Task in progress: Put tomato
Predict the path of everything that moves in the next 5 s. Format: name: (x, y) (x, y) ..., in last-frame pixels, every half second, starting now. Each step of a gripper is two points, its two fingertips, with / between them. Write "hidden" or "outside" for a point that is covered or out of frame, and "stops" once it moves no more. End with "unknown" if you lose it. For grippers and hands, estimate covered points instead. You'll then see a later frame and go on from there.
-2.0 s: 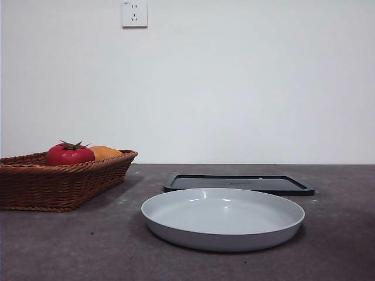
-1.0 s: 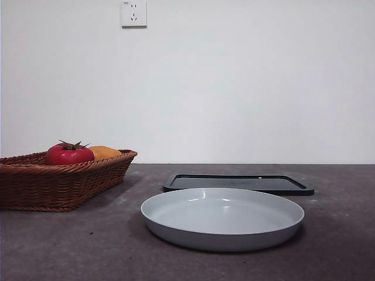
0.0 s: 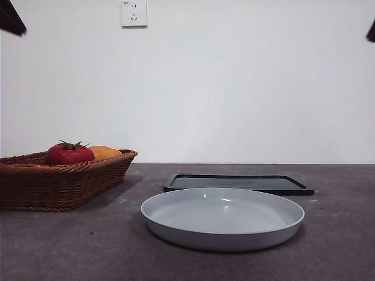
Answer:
red tomato: (70, 163) (70, 163) (70, 163) (70, 163) (69, 163) (67, 159) (83, 113) (150, 91) (225, 128) (219, 188) (215, 193)
left gripper: (0, 62)/(25, 33) (15, 64)/(56, 36) (18, 78)/(67, 49) (37, 108)/(85, 90) (47, 160)/(92, 153) (49, 166)/(94, 162) (65, 132)/(110, 118) (131, 115)/(181, 94) (201, 152)/(261, 133) (190, 195)/(252, 205) (185, 200)/(252, 207)
right gripper: (368, 40)/(374, 57) (340, 34)/(374, 50) (332, 30)/(374, 50) stops

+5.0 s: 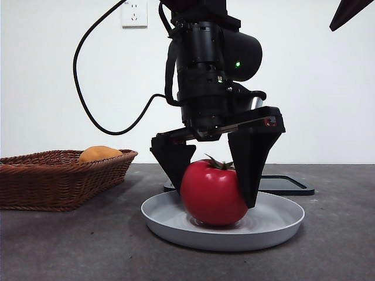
red tomato: (214, 193) (209, 194) (213, 194) (212, 194) (211, 194) (211, 194) (211, 194) (211, 194) (211, 194) (196, 196) (200, 193)
left gripper: (185, 200)/(252, 207) (171, 128)/(228, 113) (103, 61)/(155, 34) outside outside outside outside outside outside outside outside
right gripper: (332, 30)/(374, 50) (332, 30)/(374, 50) (332, 30)/(374, 50) (328, 26)/(372, 48) (314, 8)/(356, 38) (263, 1)/(298, 13) outside outside (168, 133)/(228, 153) (178, 208)/(237, 199) (169, 213)/(227, 196)

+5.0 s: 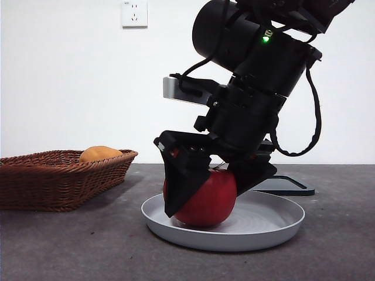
red tomato: (200, 196) (203, 122) (221, 144) (232, 163) (231, 167) stops
right gripper: (169, 216)/(227, 199) (179, 136)/(224, 125) (203, 155)/(238, 147) (211, 171)/(248, 166) (226, 99)/(267, 99) (283, 30)/(325, 33) (338, 11)/(374, 15) outside outside outside outside

